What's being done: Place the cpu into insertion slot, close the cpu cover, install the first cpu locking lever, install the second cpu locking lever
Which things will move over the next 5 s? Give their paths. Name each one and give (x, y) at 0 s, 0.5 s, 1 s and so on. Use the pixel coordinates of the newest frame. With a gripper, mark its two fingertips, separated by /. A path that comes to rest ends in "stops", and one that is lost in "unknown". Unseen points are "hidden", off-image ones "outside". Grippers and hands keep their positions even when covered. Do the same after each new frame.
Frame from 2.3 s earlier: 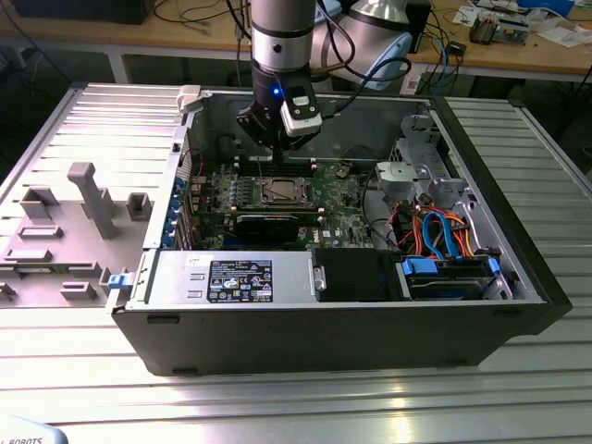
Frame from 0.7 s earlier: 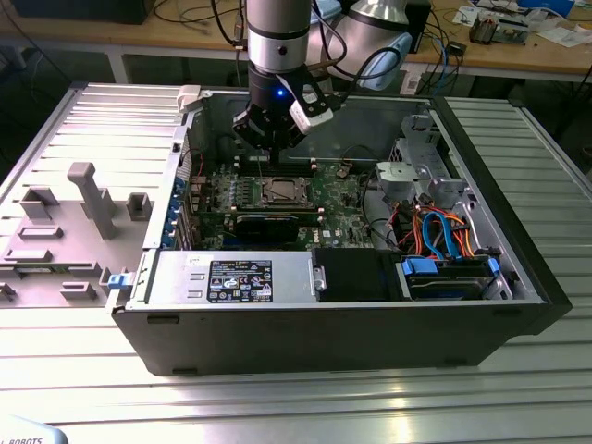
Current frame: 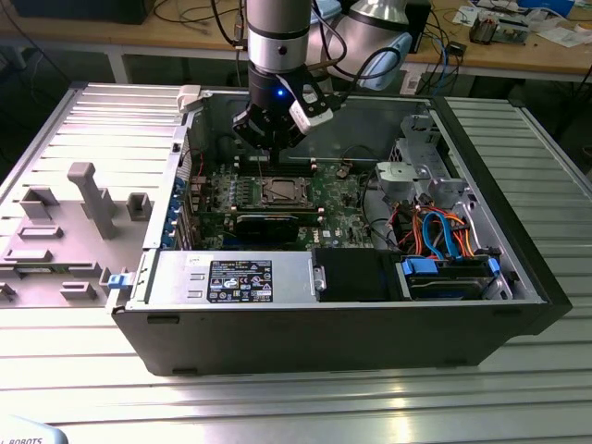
gripper: (272, 175)/(272, 175) (272, 175)/(272, 175) (271, 175)/(271, 175) (267, 175)/(267, 175) (261, 175)/(261, 175) (259, 175)/(259, 175) (255, 175)/(255, 175) (255, 176)/(255, 176) (252, 176)/(252, 176) stops

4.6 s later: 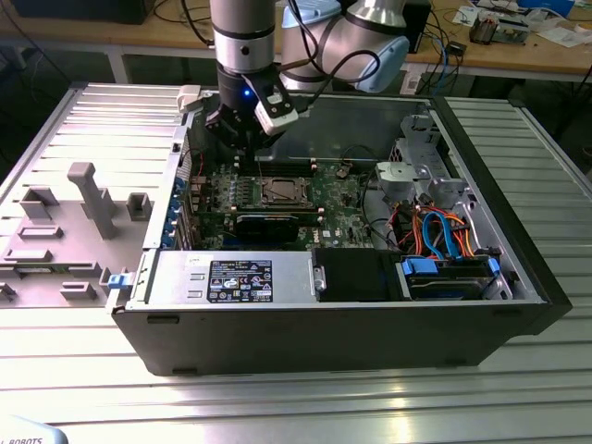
metal cpu locking lever: (259, 166) (259, 166) (259, 166) (259, 166) (259, 166) (259, 166) (260, 166) (260, 166) (265, 166) (270, 167) (275, 168)
gripper: (249, 175)/(249, 175) (248, 174)/(247, 174) (248, 174)/(247, 174) (247, 174)/(247, 174) (246, 173)/(246, 173) (246, 170)/(245, 170) (246, 165)/(246, 165) (251, 164)/(251, 164) (260, 165)/(259, 165) (265, 166)/(265, 166) (266, 167)/(266, 167)

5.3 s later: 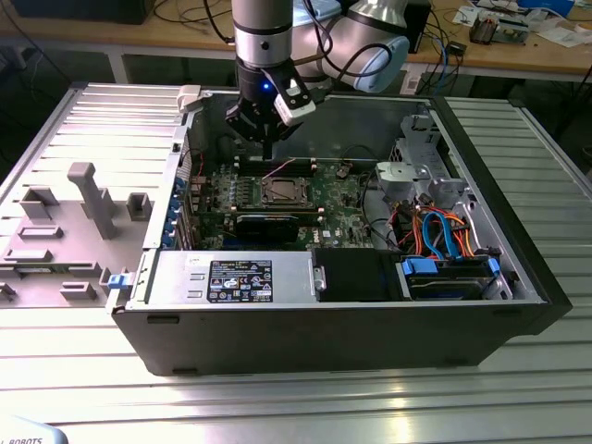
gripper: (266, 167)/(266, 167) (267, 167)/(267, 167) (271, 168)/(271, 168) (274, 171)/(274, 171) (278, 172)/(278, 172) (280, 173)/(279, 173) (281, 173)/(281, 173) (284, 174)/(283, 174) stops

